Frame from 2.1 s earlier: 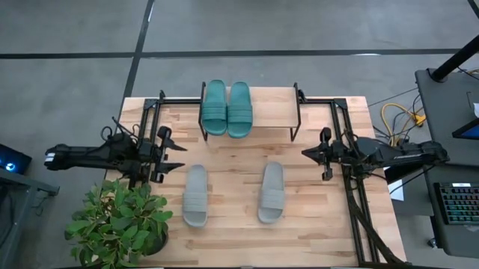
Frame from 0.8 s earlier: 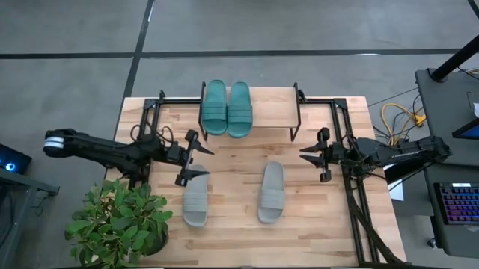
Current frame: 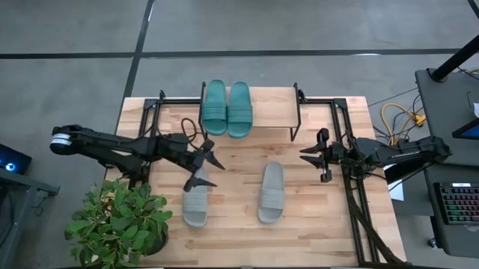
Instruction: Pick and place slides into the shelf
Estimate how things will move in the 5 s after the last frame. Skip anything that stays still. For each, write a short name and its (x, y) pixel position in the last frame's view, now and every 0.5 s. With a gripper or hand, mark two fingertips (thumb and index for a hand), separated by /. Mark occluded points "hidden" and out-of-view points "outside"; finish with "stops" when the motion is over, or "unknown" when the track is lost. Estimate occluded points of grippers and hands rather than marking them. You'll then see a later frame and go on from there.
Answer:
gray slide sandal: (195, 196) (195, 196) (195, 196) (193, 200) (190, 205) (190, 205) (191, 205) (192, 205) (198, 200) (217, 186) (233, 159)
robot's left gripper: (226, 170)/(218, 186) (215, 176)/(209, 190) (200, 181)/(197, 193) (196, 191)/(194, 202) (195, 192)/(191, 203) (192, 196)/(189, 206) (191, 201)/(187, 211) (191, 206)/(190, 206) (194, 205)/(194, 205) (209, 192)/(209, 192) (229, 169)/(229, 169)
robot's right gripper: (299, 156)/(299, 152) (299, 156)/(299, 153) (299, 156)/(299, 153) (299, 156)/(299, 153) (299, 156)/(299, 153) (299, 156)/(299, 153) (299, 156)/(299, 153) (299, 156)/(299, 153) (299, 156)/(299, 153) (299, 155)/(299, 152) (294, 148)/(294, 143)

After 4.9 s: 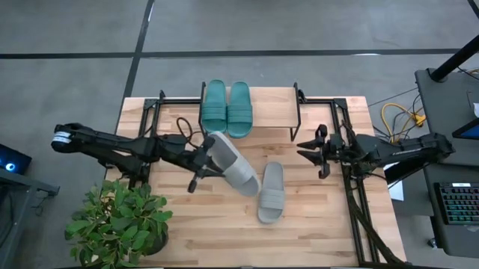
gray slide sandal: (233, 164) (237, 143) (241, 134) (244, 133) (243, 132) (242, 131) (242, 131) (245, 132) (260, 134) (274, 135) (280, 145)
robot's left gripper: (226, 174)/(226, 174) (236, 151)/(236, 151) (242, 148)/(242, 148) (246, 148)/(246, 148) (244, 146)/(244, 146) (243, 145)/(243, 145) (242, 147)/(242, 147) (243, 148)/(243, 148) (239, 142)/(241, 155) (219, 134)/(222, 153) (227, 143)/(228, 160)
robot's right gripper: (297, 151)/(297, 145) (282, 153)/(283, 146) (279, 154)/(280, 145) (280, 147)/(282, 138) (280, 147)/(283, 136) (274, 149)/(279, 132) (271, 140)/(275, 130) (272, 137)/(272, 136) (278, 134)/(278, 133) (301, 129)/(301, 128) (311, 141)/(311, 140)

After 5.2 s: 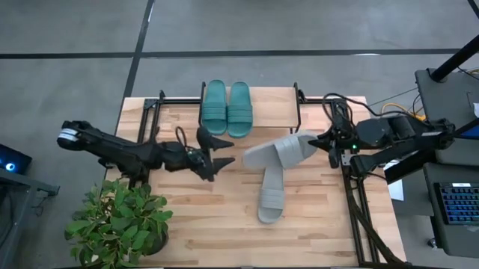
gray slide sandal: (281, 151) (284, 139) (281, 138) (283, 140) (282, 143) (280, 144) (278, 146) (276, 143) (272, 134) (265, 118) (275, 122)
robot's left gripper: (234, 145)/(235, 158) (236, 144)/(236, 150) (245, 149)/(245, 149) (249, 152)/(248, 149) (249, 151)/(247, 148) (249, 149)/(250, 148) (253, 153)/(253, 153) (254, 150)/(254, 151) (247, 141)/(247, 142) (245, 134)/(246, 135) (260, 140)/(260, 142)
robot's right gripper: (308, 141)/(309, 140) (313, 133)/(313, 132) (312, 132)/(312, 131) (312, 136)/(312, 135) (313, 135)/(313, 134) (307, 141)/(307, 140) (308, 137)/(308, 137) (306, 139)/(307, 138) (314, 130)/(316, 123) (313, 115)/(317, 108) (308, 123)/(311, 115)

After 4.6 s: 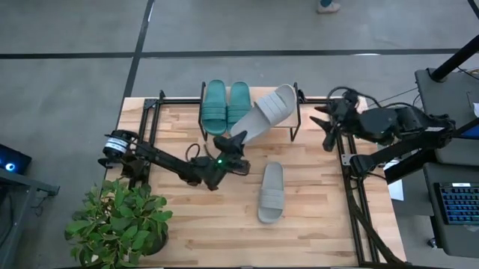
gray slide sandal: (263, 115) (278, 124) (278, 124) (278, 126) (278, 127) (278, 128) (277, 124) (277, 121) (278, 119) (278, 116) (278, 114)
robot's left gripper: (247, 133)/(248, 134) (261, 139)/(261, 141) (261, 138)/(262, 140) (261, 140)/(261, 142) (260, 140)/(261, 141) (261, 143)/(262, 144) (260, 138)/(261, 140) (263, 137)/(264, 138) (264, 134)/(264, 135) (265, 130)/(265, 131) (266, 130)/(265, 131)
robot's right gripper: (310, 117)/(314, 109) (311, 124)/(314, 116) (304, 154)/(307, 148) (302, 156)/(305, 150) (291, 169)/(292, 164) (284, 159)/(285, 154) (285, 145)/(289, 139) (280, 136)/(285, 128) (283, 133)/(288, 124) (282, 119)/(287, 110) (282, 111)/(285, 103)

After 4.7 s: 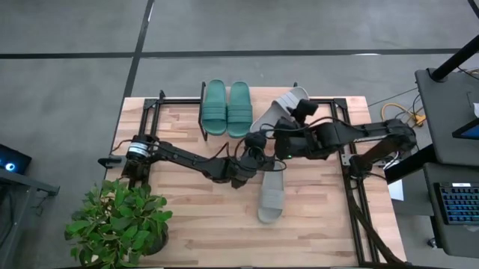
gray slide sandal: (278, 114) (278, 114) (277, 114) (276, 114) (276, 114) (276, 114) (276, 114) (278, 113) (285, 109) (293, 106) (293, 111)
robot's left gripper: (266, 130)/(265, 131) (266, 130)/(265, 131) (266, 130)/(265, 131) (266, 130)/(265, 131) (266, 129)/(266, 130) (265, 129)/(265, 130) (266, 129)/(265, 130) (268, 129)/(267, 132) (264, 126)/(264, 135) (259, 141)/(263, 157) (236, 157)/(234, 177)
robot's right gripper: (282, 116)/(287, 108) (283, 105)/(287, 98) (285, 102)/(288, 98) (288, 98)/(288, 98) (289, 99)/(289, 99) (285, 103)/(287, 97) (287, 100)/(288, 98) (288, 97)/(288, 97) (294, 92)/(294, 92) (309, 87)/(309, 87) (295, 98)/(295, 98)

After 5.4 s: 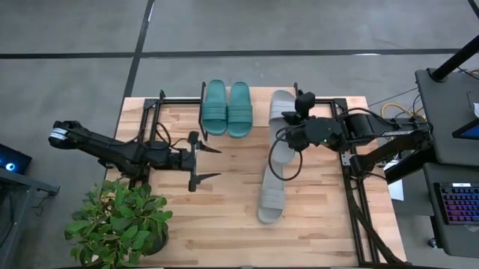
gray slide sandal: (283, 126) (277, 120) (276, 114) (280, 110) (281, 106) (279, 101) (279, 96) (282, 96) (286, 103) (284, 108) (282, 111)
human hand: outside outside outside outside (331, 268)/(338, 264) (326, 263)/(328, 257) (324, 259)/(323, 250) (329, 262)/(328, 254) (331, 267)/(333, 263) outside outside
robot's right gripper: (282, 113)/(282, 113) (274, 110)/(274, 110) (274, 103)/(274, 103) (277, 98)/(277, 98) (280, 95)/(280, 95) (280, 89)/(280, 89) (277, 83)/(277, 83) (281, 85)/(281, 85) (283, 92)/(283, 92) (280, 97)/(280, 97) (279, 100)/(279, 100)

